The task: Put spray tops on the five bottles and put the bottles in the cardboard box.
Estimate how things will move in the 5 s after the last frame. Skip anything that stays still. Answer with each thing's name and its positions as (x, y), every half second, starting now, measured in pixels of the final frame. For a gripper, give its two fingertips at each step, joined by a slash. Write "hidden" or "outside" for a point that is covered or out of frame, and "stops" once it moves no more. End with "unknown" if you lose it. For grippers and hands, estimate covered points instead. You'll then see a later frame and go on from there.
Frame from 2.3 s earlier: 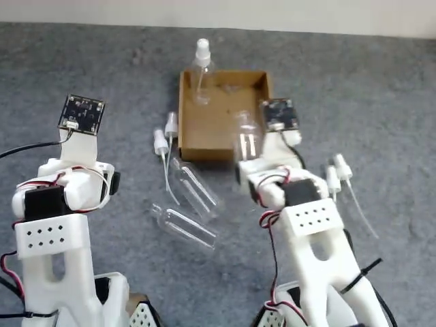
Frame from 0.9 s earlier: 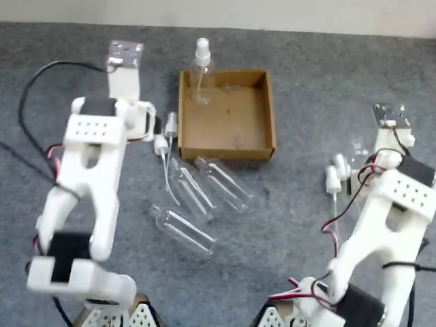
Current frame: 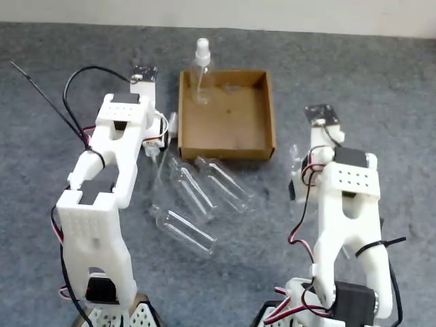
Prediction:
clear plastic bottle: (300, 178) (301, 186) (302, 194) (302, 201) (302, 202) (261, 191) (193, 218) (176, 224) (176, 224) (175, 215) (174, 197)
white spray top with tube: (154, 163) (142, 177) (129, 191) (119, 202) (119, 196) (100, 183) (111, 148) (121, 134) (126, 140) (151, 155) (157, 154)
left gripper: (144, 146)/(158, 149) (135, 160)/(149, 163) (126, 173)/(141, 178) (119, 183)/(134, 188) (119, 175)/(132, 180) (96, 149)/(110, 151) (93, 112)/(115, 108) (98, 97)/(124, 91) (106, 104)/(130, 99) (137, 135)/(160, 133) (144, 138)/(168, 137)
right gripper: (290, 185)/(315, 184) (290, 186)/(315, 185) (291, 187)/(315, 185) (289, 189)/(315, 188) (287, 187)/(314, 187) (249, 193)/(273, 182) (178, 227)/(201, 205) (159, 238)/(183, 212) (159, 238)/(183, 212) (159, 231)/(182, 206) (163, 209)/(187, 187)

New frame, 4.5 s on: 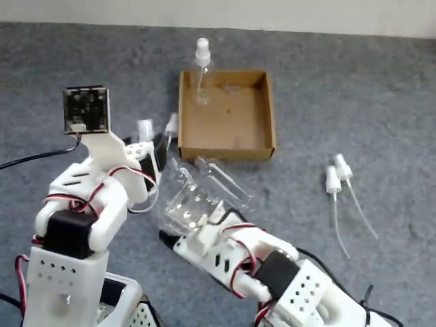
clear plastic bottle: (175, 215) (174, 197) (174, 185) (192, 137) (191, 107) (193, 109) (230, 85) (244, 71) (242, 74) (242, 77) (242, 79)
white spray top with tube: (151, 155) (157, 154) (162, 153) (186, 103) (184, 72) (186, 74) (230, 54) (245, 43) (242, 47) (243, 51) (244, 54)
left gripper: (137, 135)/(160, 133) (144, 138)/(168, 137) (150, 139)/(175, 139) (134, 146)/(170, 147) (136, 151)/(180, 159) (142, 148)/(187, 158) (122, 147)/(168, 151) (111, 148)/(157, 150) stops
right gripper: (159, 231)/(182, 206) (163, 209)/(187, 187) (166, 194)/(190, 176) (177, 142)/(208, 129) (170, 113)/(203, 100) (172, 115)/(205, 101) (213, 86)/(243, 79) (229, 69)/(258, 65) (227, 72)/(256, 67) (226, 74)/(257, 69) (225, 76)/(258, 70)

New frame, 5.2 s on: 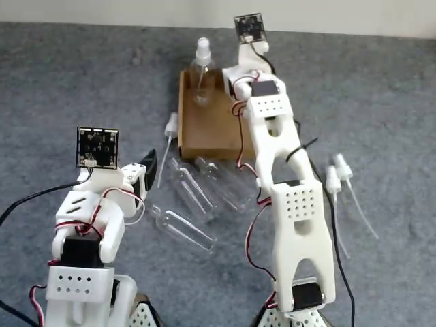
clear plastic bottle: (224, 184) (224, 184) (224, 184) (224, 184) (224, 184) (224, 184) (224, 194) (243, 198) (266, 201) (275, 202) (275, 202)
white spray top with tube: (168, 142) (168, 142) (168, 142) (168, 142) (168, 142) (168, 142) (168, 142) (168, 142) (168, 142) (168, 144) (150, 149)
left gripper: (111, 148)/(156, 149) (111, 148)/(156, 149) (111, 148)/(156, 149) (111, 148)/(156, 149) (111, 148)/(156, 149) (111, 148)/(156, 149) (111, 148)/(156, 149) (125, 139)/(162, 141) (142, 127)/(170, 130) (157, 125)/(173, 127) (147, 133)/(160, 137)
right gripper: (224, 76)/(258, 71) (228, 64)/(263, 59) (241, 62)/(276, 59) (263, 83)/(296, 79) (217, 144)/(245, 131) (206, 177)/(233, 163) (210, 199)/(233, 184) (230, 204)/(253, 193) (254, 207)/(278, 200) (264, 208)/(288, 203) (264, 208)/(288, 203)

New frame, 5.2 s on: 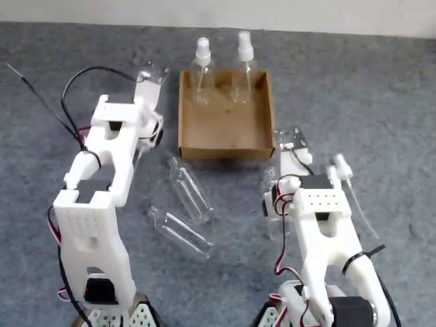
clear plastic bottle: (275, 202) (275, 202) (275, 202) (275, 202) (279, 205) (279, 205) (274, 201) (269, 197) (211, 202) (176, 208) (174, 208)
white spray top with tube: (141, 151) (125, 194) (125, 214) (125, 214) (117, 203) (111, 194) (107, 189) (103, 184) (91, 140) (96, 126) (113, 129)
left gripper: (140, 137)/(154, 142) (125, 176)/(140, 182) (124, 181)/(143, 188) (127, 189)/(142, 195) (119, 180)/(133, 186) (112, 173)/(126, 178) (106, 166)/(121, 171) (101, 160)/(116, 164) (76, 128)/(97, 127) (67, 106)/(93, 98) (83, 109)/(110, 102)
right gripper: (264, 208)/(288, 203) (264, 208)/(288, 203) (264, 208)/(288, 203) (264, 208)/(288, 203) (266, 211)/(291, 206) (265, 210)/(290, 204) (259, 203)/(283, 196) (253, 196)/(277, 188) (192, 203)/(217, 186) (154, 216)/(180, 191) (152, 217)/(178, 191)

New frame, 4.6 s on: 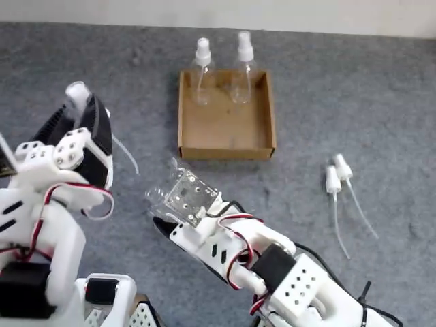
clear plastic bottle: (174, 208) (174, 208) (174, 208) (174, 208) (174, 207) (174, 206) (173, 190) (172, 182) (171, 181) (175, 183) (176, 185)
white spray top with tube: (97, 121) (117, 131) (121, 135) (121, 135) (132, 138) (133, 137) (140, 138) (131, 144) (137, 149) (147, 154) (159, 156)
left gripper: (67, 104)/(93, 94) (87, 110)/(114, 104) (90, 114)/(118, 107) (90, 115)/(118, 108) (104, 119)/(131, 114) (104, 120)/(131, 114) (113, 128)/(135, 124) (125, 138)/(142, 137) (117, 126)/(141, 128) (71, 116)/(101, 116) (109, 116)/(132, 117)
right gripper: (152, 217)/(178, 191) (152, 217)/(178, 191) (152, 217)/(178, 191) (152, 217)/(178, 191) (152, 217)/(178, 191) (151, 216)/(178, 190) (147, 198)/(174, 172) (143, 188)/(168, 158) (140, 184)/(165, 155) (140, 182)/(169, 155) (144, 184)/(173, 157)

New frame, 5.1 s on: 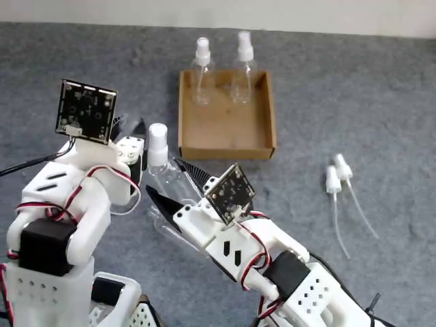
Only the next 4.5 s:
clear plastic bottle: (176, 186) (176, 185) (176, 184) (196, 168) (186, 150) (183, 133) (206, 117) (210, 103) stops
white spray top with tube: (162, 157) (151, 157) (150, 153) (178, 137) (170, 120) (171, 103) (202, 88) (206, 79) stops
left gripper: (121, 117)/(142, 118) (84, 100)/(106, 101) (137, 119)/(159, 123) (69, 134)/(108, 134) (109, 144)/(143, 149) (135, 153)/(167, 161) (106, 156)/(143, 154) (85, 153)/(125, 149) stops
right gripper: (145, 185)/(174, 158) (144, 187)/(173, 159) (145, 187)/(173, 159) (168, 163)/(200, 141) (157, 143)/(190, 123) (155, 124)/(190, 107) (188, 111)/(220, 99) (193, 96)/(222, 89) (191, 96)/(219, 87) (190, 97)/(223, 87)

